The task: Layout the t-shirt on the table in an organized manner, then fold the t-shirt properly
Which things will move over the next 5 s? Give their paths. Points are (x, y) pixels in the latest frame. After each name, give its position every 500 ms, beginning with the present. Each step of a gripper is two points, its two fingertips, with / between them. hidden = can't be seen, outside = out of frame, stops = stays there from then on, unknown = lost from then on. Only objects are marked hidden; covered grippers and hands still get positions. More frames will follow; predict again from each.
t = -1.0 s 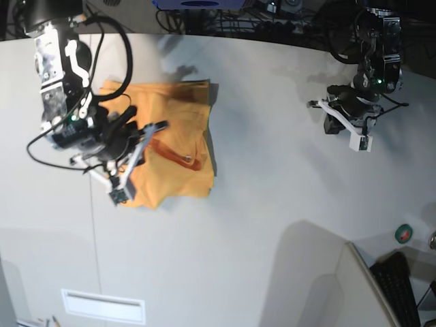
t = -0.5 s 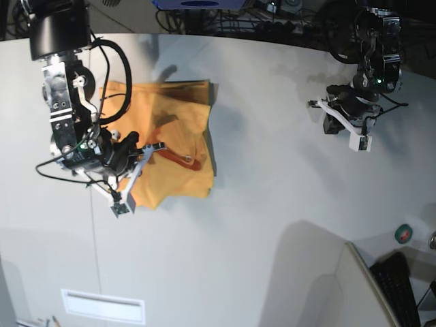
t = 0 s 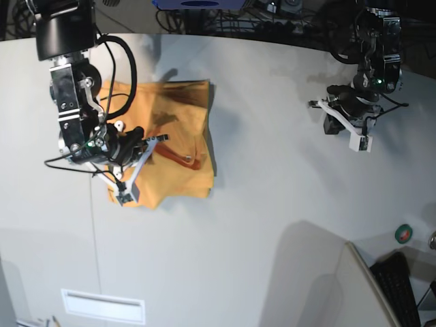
orange t-shirt: (159, 142) (160, 143) (161, 143) (162, 144) (162, 144) (162, 144) (165, 144) (179, 140) (194, 136) (202, 135) (164, 133)
robot's left gripper: (328, 130)/(328, 130) (328, 130)/(328, 130) (328, 130)/(328, 130) (328, 131)/(328, 131) (321, 141)/(321, 141) (295, 158)/(265, 157) (239, 149)/(209, 152) (213, 144)/(185, 145) (208, 130)/(204, 129) (224, 158)/(223, 152) (165, 161)/(166, 155)
robot's right gripper: (142, 164)/(142, 164) (156, 159)/(156, 159) (213, 190)/(213, 190) (166, 170)/(166, 171) (201, 98)/(201, 99) (151, 126)/(150, 126) (102, 132)/(101, 132) (86, 140)/(86, 140) (50, 129)/(49, 129) (35, 125)/(35, 125) (30, 122)/(30, 122)

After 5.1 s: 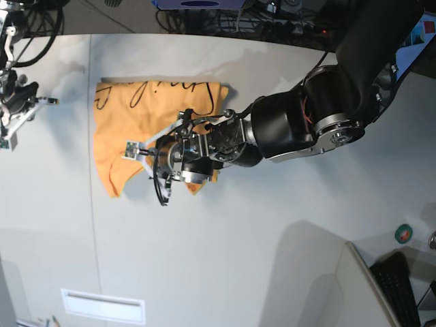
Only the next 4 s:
orange t-shirt: (157, 133) (155, 131) (154, 130) (155, 128) (156, 126) stops
robot's left gripper: (161, 160)/(162, 155) (157, 160)/(158, 155) (145, 219)/(141, 180) (170, 152)/(170, 152) (200, 91)/(200, 91) (231, 111)/(231, 111) (291, 3)/(291, 3) outside outside
robot's right gripper: (30, 122)/(30, 122) (34, 117)/(33, 117) (36, 117)/(36, 117) (71, 127)/(71, 127) (112, 96)/(112, 96) (68, 89)/(67, 89) outside outside outside

